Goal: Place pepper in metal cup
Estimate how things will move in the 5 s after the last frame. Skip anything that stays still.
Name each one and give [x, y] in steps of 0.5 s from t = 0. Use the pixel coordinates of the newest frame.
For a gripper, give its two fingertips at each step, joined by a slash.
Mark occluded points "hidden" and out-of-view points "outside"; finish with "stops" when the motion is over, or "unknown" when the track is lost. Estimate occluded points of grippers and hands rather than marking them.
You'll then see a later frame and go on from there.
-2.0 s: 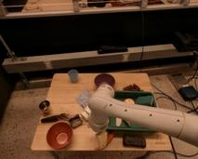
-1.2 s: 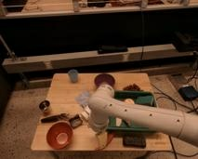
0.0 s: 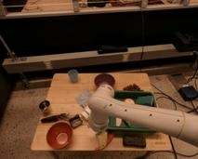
red chili pepper: [105, 143] [105, 143] [105, 143] [105, 143] [105, 143] [105, 143] [105, 143] [105, 145] [103, 141] [101, 131] [98, 120]
green plastic tray: [132, 112] [132, 112] [132, 112] [132, 112] [132, 112] [132, 112] [132, 112] [132, 112] [132, 112] [131, 110] [130, 108]
robot's right gripper: [92, 127]/[103, 146] [98, 131]/[108, 152] [99, 134]/[109, 156] [99, 136]/[110, 157] [99, 138]/outside [100, 139]/outside [101, 143]/[107, 156] [104, 148]/[105, 150] [102, 145]/[103, 146] [99, 128]/[100, 129] [96, 115]/[97, 116]

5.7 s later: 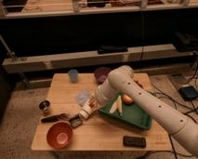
red chili pepper: [94, 104] [91, 102] [91, 102] [91, 102] [91, 102] [91, 102] [90, 101] [87, 99] [85, 96] [81, 94] [77, 92]
robot's right gripper: [93, 106]/[94, 107] [91, 103]/[92, 105] [90, 103]/[91, 105] [90, 103]/[91, 105] [90, 104]/[91, 105] [91, 104]/[91, 105] [91, 104]/[91, 105] [90, 104]/[91, 105] [88, 102]/[89, 103] [80, 93]/[80, 94] [79, 91]/[79, 93]

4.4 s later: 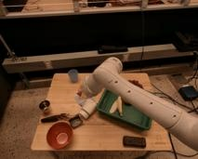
red chili pepper: [82, 94] [78, 92] [73, 90] [63, 89] [54, 88] [47, 90] [43, 94] [41, 98] [42, 99] [42, 100] [42, 101]
robot's right gripper: [82, 95]/[83, 96] [79, 91]/[79, 93] [75, 90]/[75, 92] [63, 88]/[63, 89] [55, 86]/[55, 87] [45, 87]/[45, 88] [42, 92]/[42, 93] [40, 96]/[40, 97] [39, 98]/[39, 99] [41, 95]/[38, 104] [42, 92]/[37, 106]

